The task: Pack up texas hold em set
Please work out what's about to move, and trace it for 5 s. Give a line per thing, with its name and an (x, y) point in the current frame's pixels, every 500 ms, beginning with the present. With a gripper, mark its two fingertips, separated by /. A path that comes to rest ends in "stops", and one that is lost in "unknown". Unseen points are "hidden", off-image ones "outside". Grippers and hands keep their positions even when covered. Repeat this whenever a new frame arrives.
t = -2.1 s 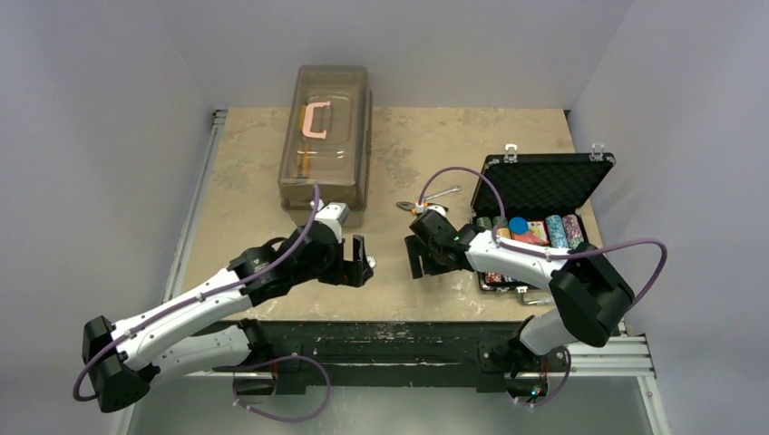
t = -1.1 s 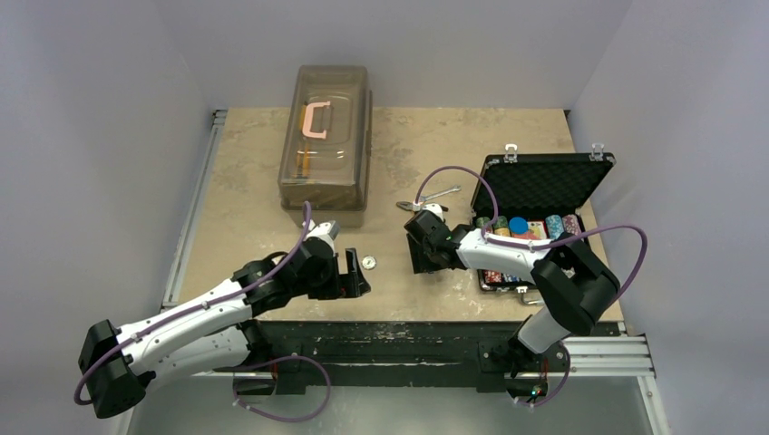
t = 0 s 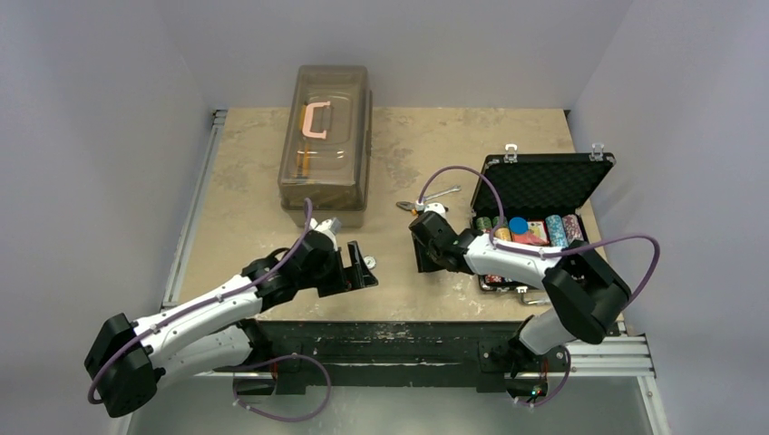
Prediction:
blue and white poker chip: hidden hidden (405, 256) (405, 255) (406, 253) (405, 251) (398, 254) (392, 273) (392, 274) (394, 264) hidden
robot's left gripper: (351, 288)/(376, 282) (362, 275)/(384, 271) (379, 260)/(395, 265) (398, 250)/(406, 252) (404, 250)/(408, 251) (406, 251)/(406, 251) (396, 252)/(396, 252) (389, 276)/(389, 276) (391, 276)/(391, 276) (383, 260)/(392, 265) (324, 192)/(354, 197)
robot's right gripper: (421, 263)/(430, 262) (414, 262)/(423, 262) (403, 249)/(411, 253) (401, 249)/(407, 254) (405, 248)/(412, 253) (405, 246)/(411, 251) (405, 252)/(425, 249) (398, 276)/(399, 267) (398, 278)/(397, 273) (397, 268)/(397, 268) (488, 259)/(488, 259)

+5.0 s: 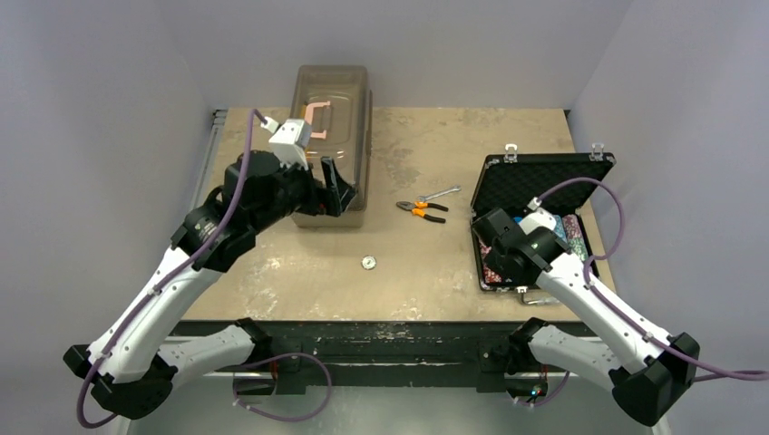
robot's left gripper: (325, 184)/(356, 190) (332, 183)/(362, 194) (329, 182)/(359, 193) (330, 182)/(359, 194) (330, 182)/(360, 193) (332, 182)/(361, 194) (332, 182)/(362, 194) (333, 182)/(362, 195) (333, 183)/(363, 195) (340, 185)/(369, 198) (357, 204)/(384, 218)
robot's right gripper: (496, 264)/(496, 264) (531, 269)/(531, 269) (518, 257)/(518, 257) (511, 267)/(511, 267) (509, 267)/(509, 267) (510, 266)/(513, 274) (525, 270)/(526, 271) (517, 269)/(517, 269) (521, 261)/(522, 262) (455, 231)/(481, 239) (415, 254)/(435, 252)

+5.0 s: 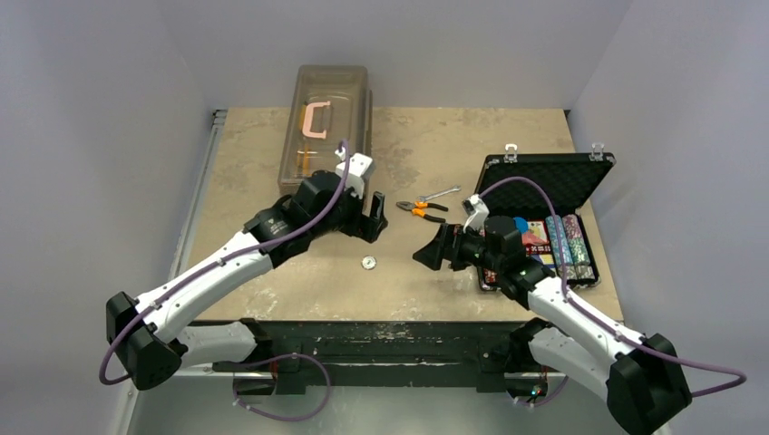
robot's left gripper: (358, 209)/(385, 221) (348, 268)/(376, 265) (346, 262)/(372, 256) (360, 261)/(376, 258) (362, 262)/(376, 260) (365, 262)/(376, 260) (367, 261)/(377, 259) (370, 262)/(383, 260) (361, 260)/(388, 257) (353, 271)/(380, 269) (352, 272)/(379, 271)
robot's right gripper: (414, 255)/(434, 253) (419, 265)/(442, 262) (421, 265)/(444, 261) (422, 266)/(445, 264) (422, 267)/(445, 264) (422, 268)/(445, 265) (421, 267)/(444, 265) (422, 262)/(446, 261) (416, 263)/(441, 259) stops

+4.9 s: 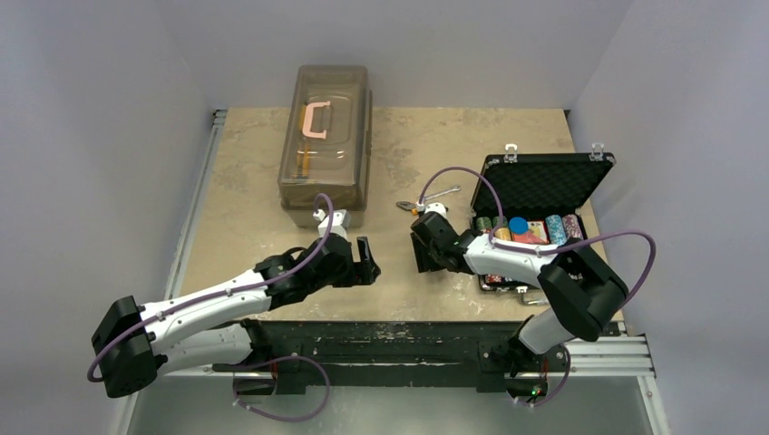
robot's left gripper: (352, 272)/(379, 271) (352, 272)/(379, 271) (354, 273)/(380, 272) (350, 275)/(373, 269) (353, 261)/(367, 247) (365, 257)/(373, 245) (370, 259)/(377, 249) (381, 260)/(384, 256) (379, 254)/(379, 254) stops
robot's right gripper: (422, 263)/(437, 259) (421, 260)/(433, 257) (421, 258)/(430, 256) (418, 254)/(426, 252) (394, 258)/(401, 254) (381, 264)/(386, 258) (379, 264)/(384, 259) (378, 264)/(383, 258) (373, 271)/(391, 258) (380, 265)/(382, 269) (375, 261)/(375, 261)

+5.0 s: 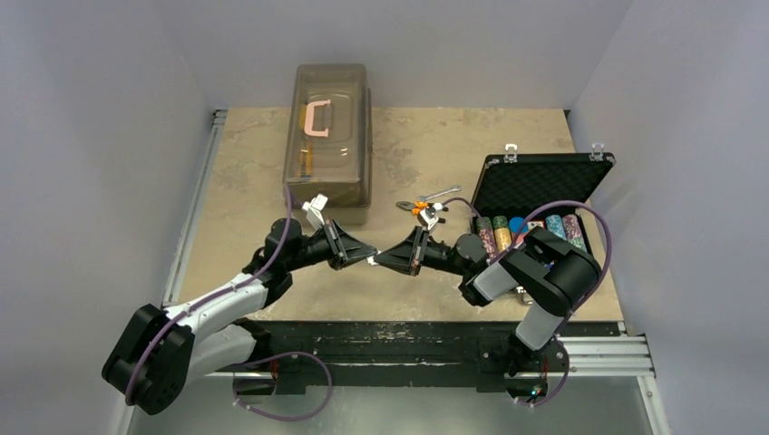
robot's left gripper: (376, 251)/(376, 251) (340, 245)/(363, 235) (325, 196)/(356, 196) (337, 180)/(368, 187) (331, 190)/(362, 205) stops
robot's right gripper: (376, 262)/(376, 262) (413, 255)/(413, 255) (532, 260)/(532, 260) (588, 259)/(588, 259) (590, 255)/(590, 255) (585, 262)/(585, 262) (584, 259)/(585, 266) (585, 260)/(586, 264) (548, 200)/(570, 230) (531, 157)/(543, 177) (544, 157)/(545, 163)

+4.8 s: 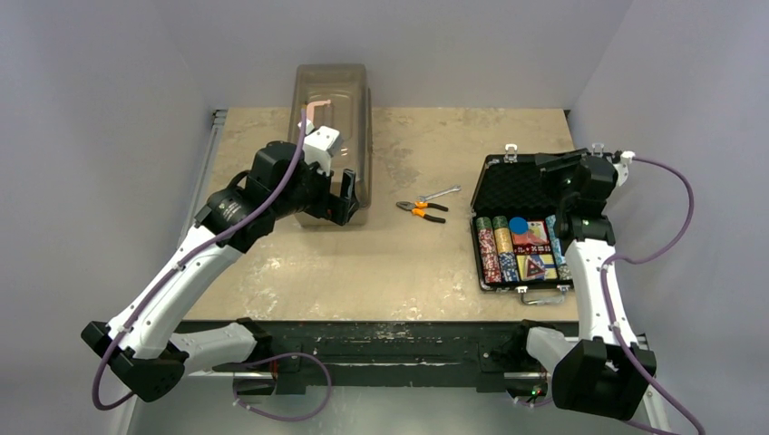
black poker case: (537, 221) (537, 221) (537, 221) (538, 226) (537, 236) (535, 246) (533, 248) (532, 250) (532, 249) (527, 236) (527, 236)
robot's left gripper: (327, 190)/(359, 204) (328, 192)/(360, 206) (328, 192)/(360, 206) (329, 192)/(361, 207) (329, 193)/(361, 208) (330, 193)/(361, 209) (334, 196)/(365, 212) (335, 196)/(366, 212) (335, 196)/(366, 212) (338, 197)/(368, 213) (392, 226)/(411, 239)
robot's right gripper: (539, 155)/(542, 165) (549, 157)/(549, 163) (551, 158)/(551, 158) (554, 167)/(554, 167) (557, 193)/(557, 193) (558, 227)/(558, 227) (541, 252)/(558, 282) (530, 260)/(548, 292) (524, 253)/(537, 285) (515, 239)/(530, 270) (508, 244)/(532, 271)

